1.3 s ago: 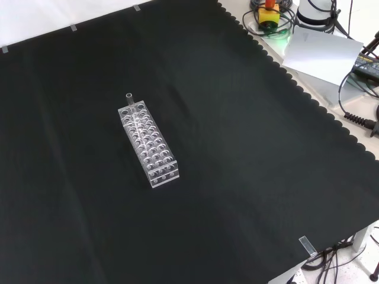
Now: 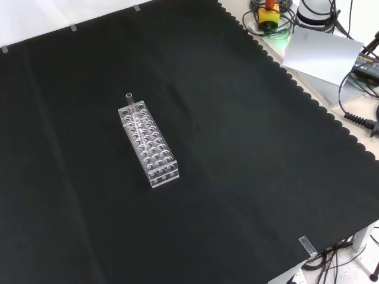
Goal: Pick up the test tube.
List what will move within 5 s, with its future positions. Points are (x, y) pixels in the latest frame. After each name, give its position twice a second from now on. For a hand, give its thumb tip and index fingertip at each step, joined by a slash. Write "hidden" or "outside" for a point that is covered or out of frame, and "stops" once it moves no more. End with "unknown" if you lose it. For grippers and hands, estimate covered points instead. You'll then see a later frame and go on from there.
white robot hand: outside (158, 17)/(114, 12) (149, 34)/(104, 32) (142, 61)/(99, 61) (145, 80)/(106, 82) (149, 92)/(112, 95) (148, 98)/(114, 101) (145, 103)/(117, 105) (142, 107)/(121, 109) (140, 107)/(126, 109) (138, 106)/(127, 107)

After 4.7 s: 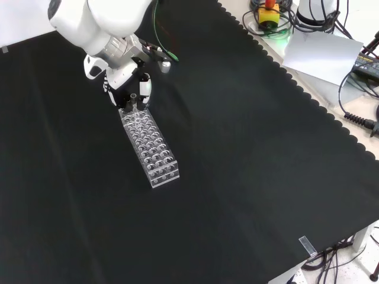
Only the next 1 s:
clear test tube: (136, 111) (134, 110) (132, 100)
white robot hand: (139, 108)/(129, 109) (138, 105)/(126, 106) (137, 96)/(125, 96)

